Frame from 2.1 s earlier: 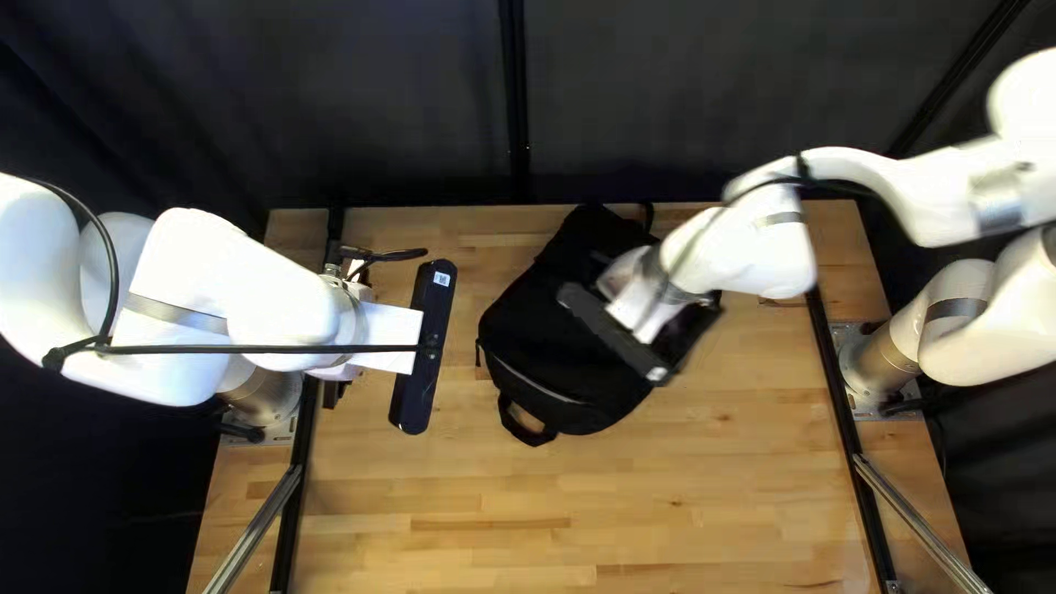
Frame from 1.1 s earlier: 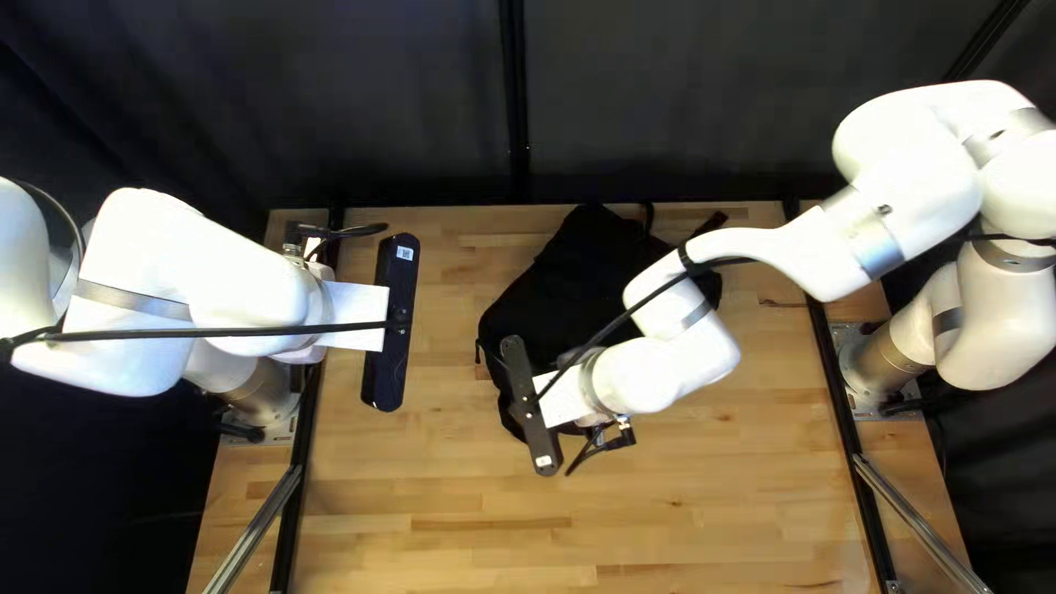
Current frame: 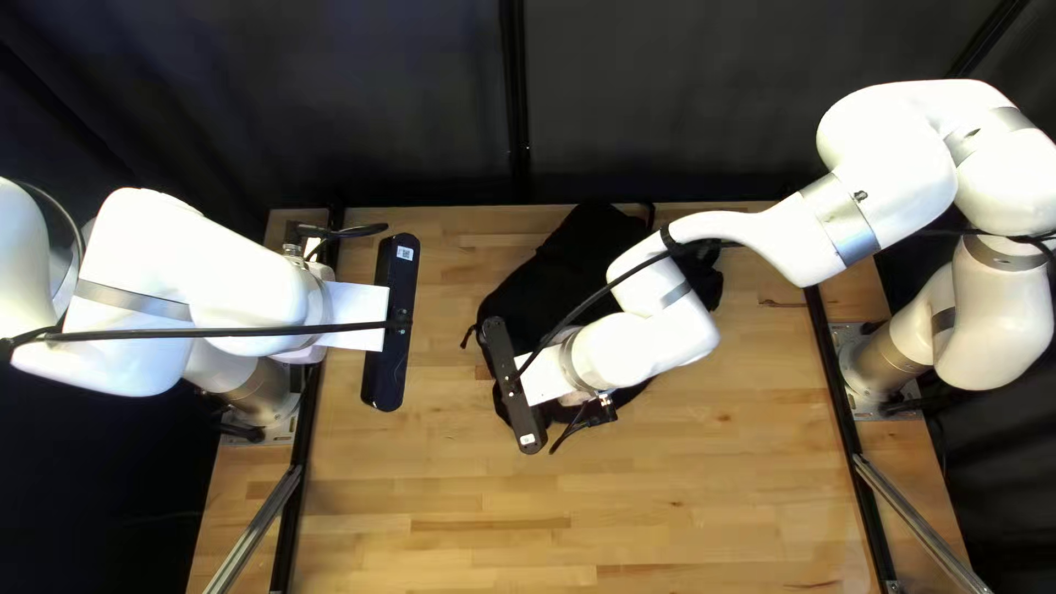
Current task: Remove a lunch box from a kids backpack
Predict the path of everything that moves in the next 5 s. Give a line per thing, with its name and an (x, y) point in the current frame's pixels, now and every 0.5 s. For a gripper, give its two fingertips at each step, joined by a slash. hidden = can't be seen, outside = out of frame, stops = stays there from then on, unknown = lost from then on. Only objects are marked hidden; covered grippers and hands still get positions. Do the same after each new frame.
robot's left gripper: (323, 278)/(314, 351) (323, 278)/(314, 351) (323, 278)/(314, 351) (323, 278)/(314, 351) (323, 278)/(314, 351) (342, 303)/(330, 374) (368, 351)/(354, 416) (384, 366)/(370, 428) (453, 375)/(440, 436) (458, 374)/(446, 433) (497, 382)/(483, 439)
robot's right gripper: (550, 371)/(550, 371) (552, 363)/(552, 363) (560, 341)/(560, 341) (561, 302)/(561, 302) (559, 269)/(559, 269) (558, 266)/(558, 266) (561, 253)/(561, 253) (566, 253)/(566, 253) (559, 257)/(559, 257) (554, 260)/(554, 260) (555, 274)/(555, 274)

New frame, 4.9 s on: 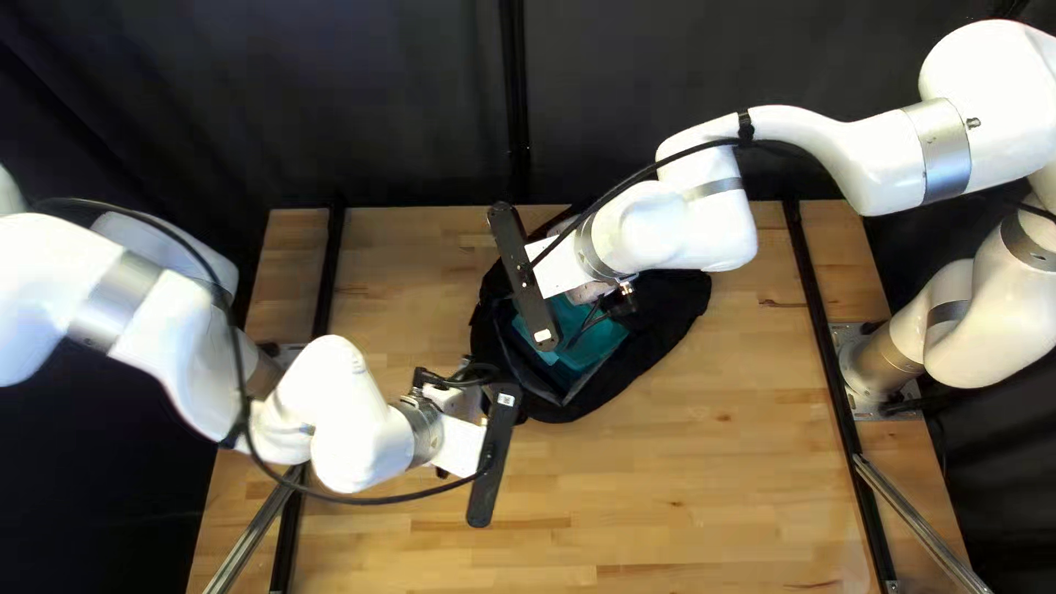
robot's left gripper: (488, 381)/(474, 439) (509, 376)/(496, 431) (504, 368)/(490, 423) (512, 360)/(498, 414) (520, 353)/(506, 405) (508, 377)/(495, 429) (503, 390)/(491, 440) (500, 380)/(487, 433) (493, 357)/(477, 412) (495, 345)/(480, 399) (508, 342)/(491, 391)
robot's right gripper: (555, 273)/(555, 273) (552, 274)/(552, 274) (552, 278)/(552, 278) (550, 277)/(550, 277) (550, 274)/(550, 274) (566, 259)/(566, 259) (576, 250)/(576, 250) (580, 247)/(580, 247) (575, 252)/(575, 252) stops

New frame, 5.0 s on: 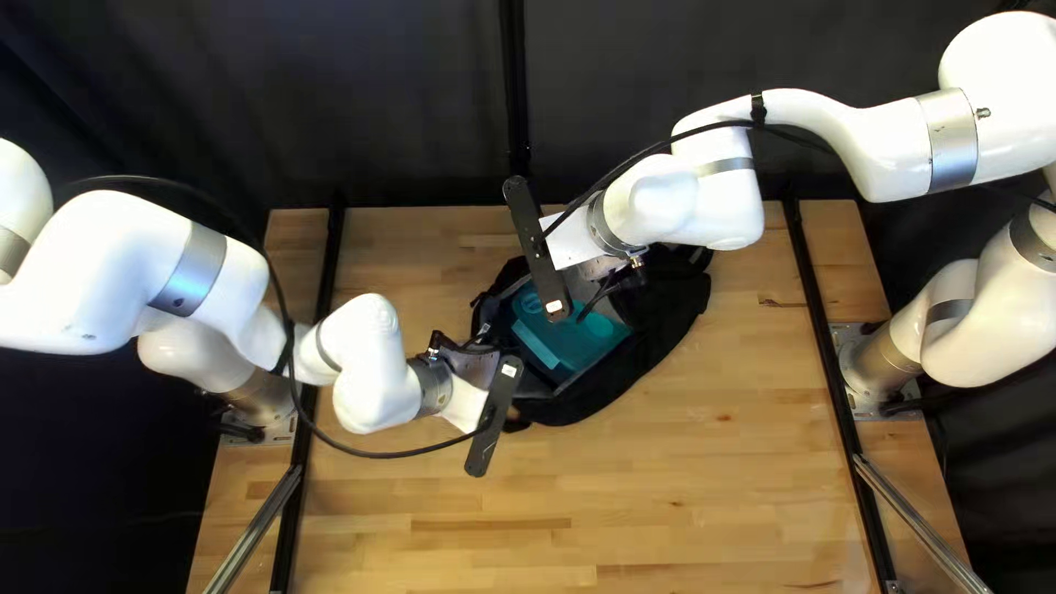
teal lunch box: (571, 320) (570, 320) (568, 320) (567, 319) (566, 318) (569, 318) (570, 320) (557, 325) (548, 329) (539, 333) (528, 338)
robot's left gripper: (508, 342)/(491, 391) (516, 323)/(499, 371) (523, 314)/(507, 360) (532, 310)/(516, 356) (532, 310)/(515, 355) (530, 326)/(529, 329) (527, 325)/(527, 325) (507, 333)/(507, 333) (497, 327)/(497, 327) (491, 321)/(491, 321) (473, 326)/(473, 326)

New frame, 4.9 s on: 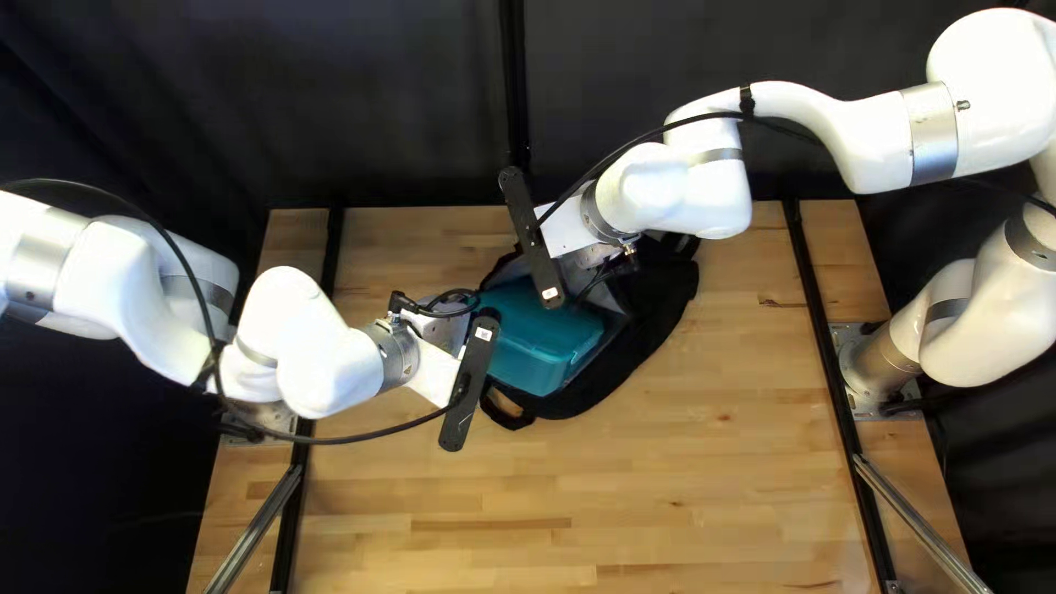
black backpack: (587, 309) (593, 305) (616, 300) (635, 306) stops
teal lunch box: (531, 337) (505, 344) (466, 354) (444, 343) (434, 302) (446, 266) (469, 306) (471, 325) (468, 335) (466, 340) (465, 345)
robot's left gripper: (475, 325)/(475, 325) (450, 314)/(450, 314) (424, 306)/(424, 306) (412, 299)/(412, 299) (410, 250)/(410, 250) (417, 217)/(417, 217) (428, 342)/(428, 342) (427, 379)/(427, 379) (419, 386)/(419, 386) (419, 395)/(419, 395) (416, 399)/(416, 399)
robot's right gripper: (566, 242)/(566, 242) (601, 236)/(601, 236) (631, 237)/(631, 237) (674, 287)/(658, 235) (682, 297)/(658, 242) (682, 301)/(656, 246) stops

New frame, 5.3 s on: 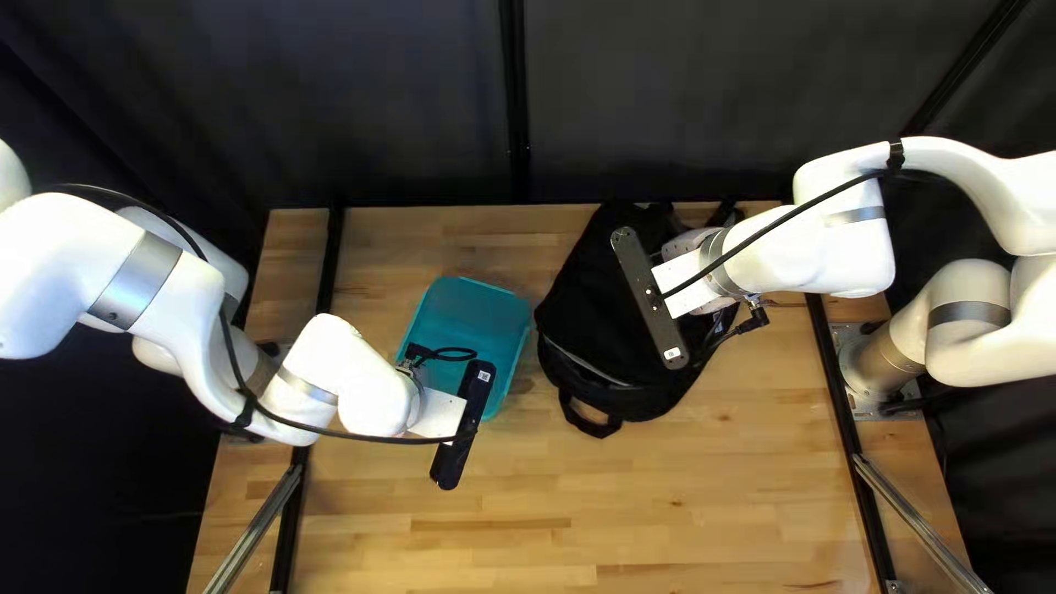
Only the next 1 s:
robot's left gripper: (414, 399)/(414, 399) (421, 373)/(401, 427) (400, 327)/(376, 383)

